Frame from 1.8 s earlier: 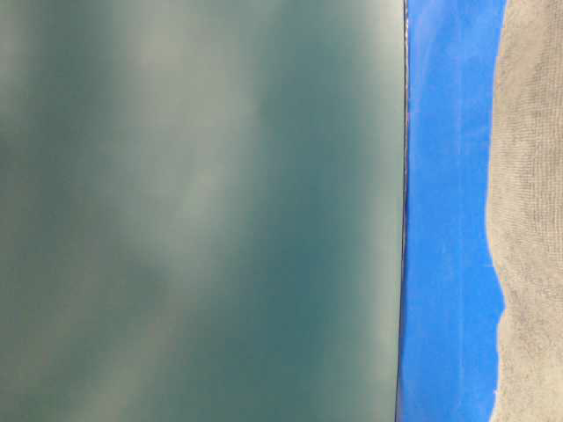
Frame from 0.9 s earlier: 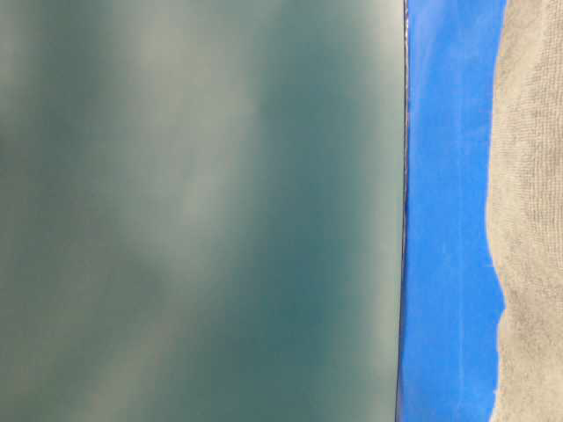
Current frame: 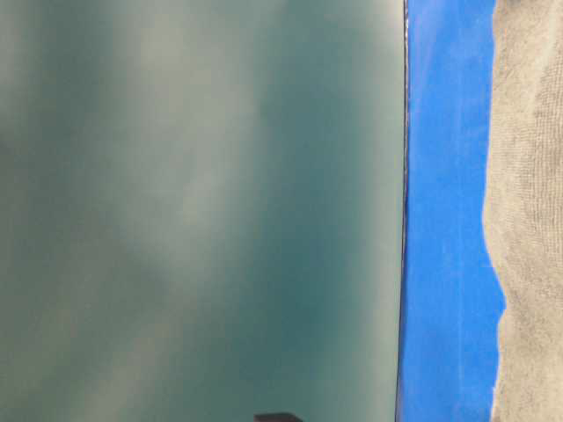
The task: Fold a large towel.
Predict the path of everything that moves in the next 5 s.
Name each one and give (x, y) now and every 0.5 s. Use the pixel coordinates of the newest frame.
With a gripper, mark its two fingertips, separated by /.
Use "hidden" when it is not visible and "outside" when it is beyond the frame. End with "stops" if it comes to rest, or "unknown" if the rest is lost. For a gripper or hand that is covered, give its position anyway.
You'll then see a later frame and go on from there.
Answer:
large beige towel: (529, 209) (491, 242) (367, 224) (275, 173) (277, 189) (281, 207) (281, 211) (326, 211) (386, 209) (447, 207) (501, 211)
left gripper: outside outside outside (16, 375)/(21, 381) outside outside outside (116, 408)/(121, 414) outside outside outside

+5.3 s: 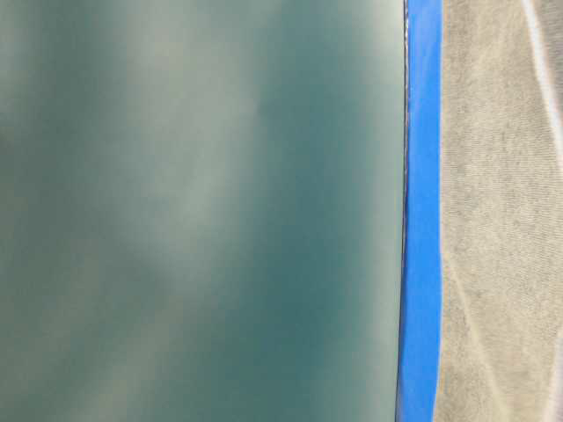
large beige towel: (502, 211) (502, 211) (502, 211) (501, 211) (480, 210) (401, 205) (327, 162) (254, 119) (324, 85) (434, 54) (544, 23)
left gripper: outside outside (392, 404)/(422, 407) (457, 391)/(462, 399) (440, 404)/(443, 411) outside outside outside outside outside (457, 0)/(488, 0)
right gripper: outside outside outside outside outside outside outside (139, 95)/(144, 90) (175, 99)/(180, 94) (221, 104)/(226, 99) (267, 110)/(272, 104)

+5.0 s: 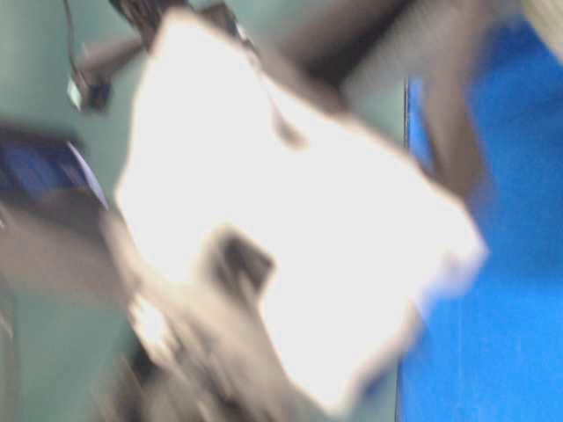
large beige towel: (547, 22) (512, 102) (485, 167) (490, 169) (495, 171) (497, 171) (496, 171) (474, 171) (441, 171) (439, 174) (478, 179)
left gripper: (457, 0)/(488, 0) (516, 222)/(530, 227) (543, 392)/(543, 400) (438, 349)/(442, 358) (334, 307)/(340, 315) (348, 252)/(354, 259) (411, 235)/(415, 241) (382, 239)/(386, 245) (313, 249)/(315, 255) (319, 273)/(322, 281) (422, 315)/(426, 325)
right gripper: (268, 110)/(274, 104) (305, 175)/(311, 169) (331, 212)/(337, 206) (313, 138)/(318, 132) (294, 63)/(300, 59) (359, 70)/(365, 65) (419, 97)/(424, 91) (384, 100)/(388, 94) (312, 99)/(316, 92) (272, 98)/(276, 91) outside

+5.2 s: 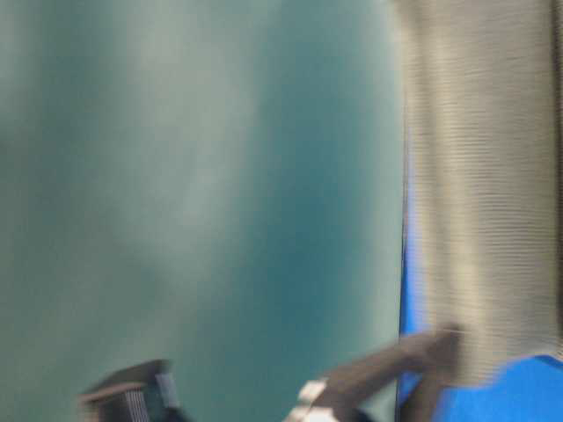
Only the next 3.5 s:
large beige towel: (491, 180) (517, 171) stops
left gripper: (456, 329)/(459, 339) (561, 348)/(561, 360) outside outside outside outside outside outside

